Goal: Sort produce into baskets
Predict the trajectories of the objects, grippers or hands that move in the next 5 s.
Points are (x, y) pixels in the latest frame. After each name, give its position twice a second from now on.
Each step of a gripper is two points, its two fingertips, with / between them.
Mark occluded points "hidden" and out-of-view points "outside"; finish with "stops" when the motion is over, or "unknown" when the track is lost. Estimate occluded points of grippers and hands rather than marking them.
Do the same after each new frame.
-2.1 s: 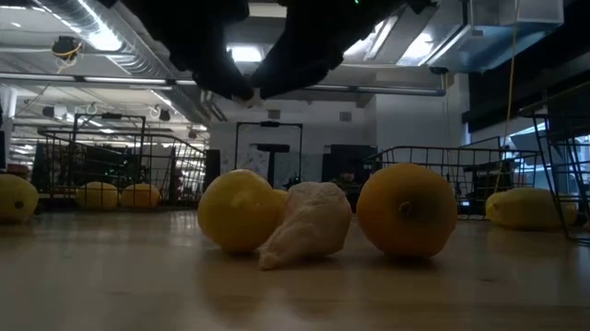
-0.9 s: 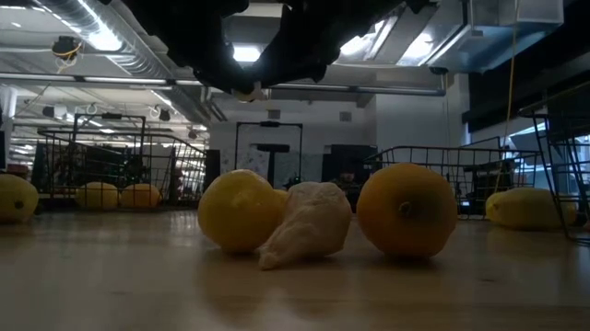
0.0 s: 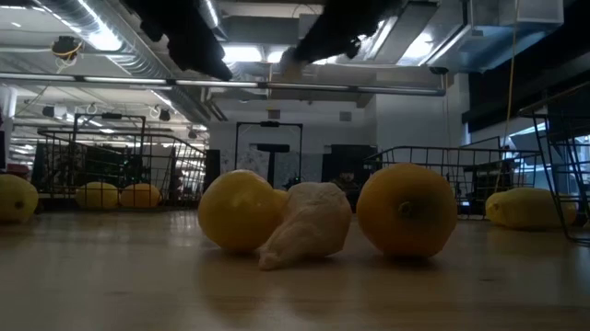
robot's left gripper: (230, 79)/(222, 59) (236, 74)/(230, 53) (234, 76)/(229, 56) (234, 76)/(229, 56) (233, 77)/(228, 57) (233, 77)/(228, 57) (233, 77)/(228, 57) (234, 77)/(229, 57) (243, 71)/(242, 50) stops
robot's right gripper: (303, 57)/(303, 61) outside/(488, 4) outside outside outside outside outside (437, 4)/(415, 42) (424, 112)/(386, 125) (423, 110)/(366, 128) (448, 193)/(378, 193)

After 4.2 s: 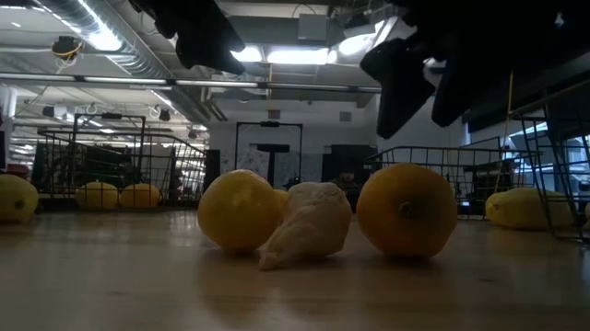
orange: (407, 211) (409, 211) (411, 211) (413, 211) (396, 211) (406, 212) (426, 212) (396, 171) (366, 130) (329, 106) (313, 87)
yellow lemon: (240, 211) (240, 211) (240, 211) (240, 211) (235, 211) (219, 211) stops
robot's left gripper: (243, 71)/(242, 50) (243, 72)/(241, 51) (242, 74)/(241, 54) (242, 74)/(241, 54) (241, 74)/(241, 54) (241, 74)/(241, 53) (241, 74)/(241, 54) (242, 74)/(241, 54) (244, 72)/(243, 52) (254, 61)/(260, 32) (262, 59)/(274, 26)
robot's right gripper: (435, 126)/(385, 140) (430, 121)/(367, 138) (438, 197)/(367, 193) (453, 221)/(383, 211) (444, 238)/(373, 227) (465, 249)/(385, 244) (471, 264)/(396, 254) (451, 219)/(400, 211) (371, 150)/(358, 145) (314, 126)/(318, 124) (280, 85)/(293, 82)

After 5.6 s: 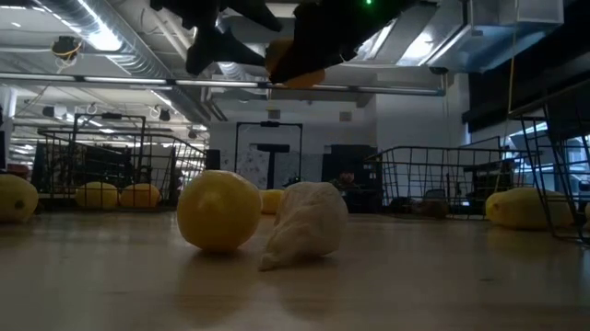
orange: (295, 63) (288, 53) (282, 44) (280, 40) (253, 37) (212, 62) (186, 87) (171, 100) (157, 119) (148, 142) (145, 151)
robot's left gripper: (267, 65)/(281, 33) (269, 67)/(286, 27) (273, 59)/(285, 25) (274, 56)/(283, 28) (244, 46)/(252, 20) (202, 60)/(212, 44) (174, 90)/(189, 84) (163, 99)/(177, 97) (147, 115)/(163, 115) (139, 139)/(155, 142) (137, 147)/(153, 150)
robot's right gripper: (273, 76)/(286, 74) (265, 65)/(279, 66) (259, 57)/(273, 59) (259, 46)/(277, 52) (289, 21)/(300, 31) (294, 36)/(303, 49) (294, 93)/(306, 100) (305, 163)/(316, 161) (310, 202)/(321, 193) (307, 200)/(319, 192) (305, 199)/(317, 192)

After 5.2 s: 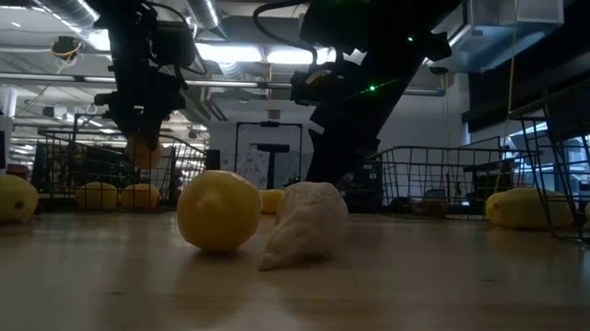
orange: (145, 152) (145, 152) (145, 153) (141, 190) (144, 193) stops
robot's left gripper: (138, 147)/(153, 150) (139, 148)/(153, 150) (139, 147)/(154, 150) (142, 139)/(161, 141) (154, 102)/(169, 94) (185, 70)/(188, 48) (202, 61)/(188, 24) (204, 127)/(183, 104) (217, 159)/(165, 123) (254, 172)/(189, 148) (246, 213)/(179, 188)
robot's right gripper: (305, 199)/(317, 191) (305, 199)/(317, 192) (305, 199)/(317, 192) (305, 199)/(317, 192) (305, 199)/(317, 192) (305, 199)/(317, 191) (305, 199)/(317, 191) (279, 179)/(296, 177) (277, 179)/(292, 182) (290, 189)/(302, 188) (298, 195)/(309, 192)

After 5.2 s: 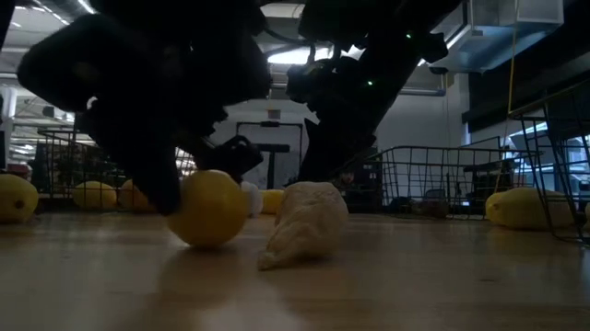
yellow lemon: (207, 209) (207, 209) (212, 178) (212, 117) (198, 88) (173, 96) (149, 124) (139, 152) (128, 173) (122, 187) (120, 195)
robot's left gripper: (229, 229)/(167, 210) (222, 229)/(176, 213) (223, 212)/(189, 196) (219, 128)/(202, 114) (203, 94)/(203, 85) (163, 107)/(174, 108) (140, 132)/(156, 135) (128, 162)/(143, 169) (121, 177)/(135, 185) (116, 177)/(132, 188) (144, 127)/(163, 129)
robot's right gripper: (298, 195)/(309, 192) (297, 194)/(308, 191) (296, 194)/(308, 191) (295, 193)/(307, 190) (284, 185)/(298, 185) (282, 183)/(298, 186) (279, 181)/(295, 183) (279, 181)/(296, 184) (279, 181)/(295, 183) (275, 178)/(293, 181) (264, 168)/(284, 173)

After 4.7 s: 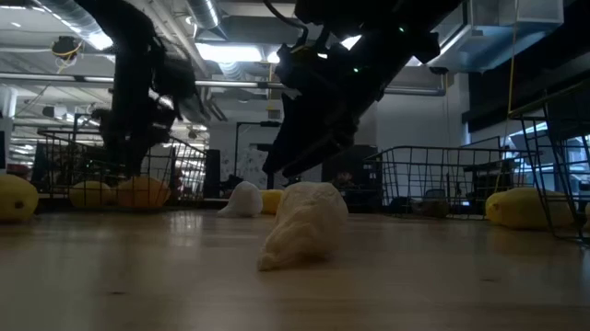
whitish chicken drumstick: (242, 201) (242, 201) (242, 201) (242, 201) (242, 201) (242, 201) (242, 201) (248, 188) (268, 138) (278, 103) (280, 97)
robot's left gripper: (118, 162)/(133, 173) (172, 109)/(187, 100) (226, 100)/(233, 82) (220, 171)/(234, 166) (210, 202)/(226, 209) (212, 208)/(227, 216) (220, 216)/(227, 221) (227, 214)/(227, 214) (254, 151)/(254, 151) (258, 133)/(258, 132) (263, 129)/(263, 128)
robot's right gripper: (268, 171)/(287, 177) (264, 167)/(284, 173) (264, 167)/(284, 173) (271, 174)/(290, 179) (276, 178)/(293, 184) (274, 177)/(292, 183) (274, 177)/(292, 183) (283, 175)/(301, 183) (316, 106)/(324, 117) (296, 82)/(306, 99) (278, 74)/(293, 94)

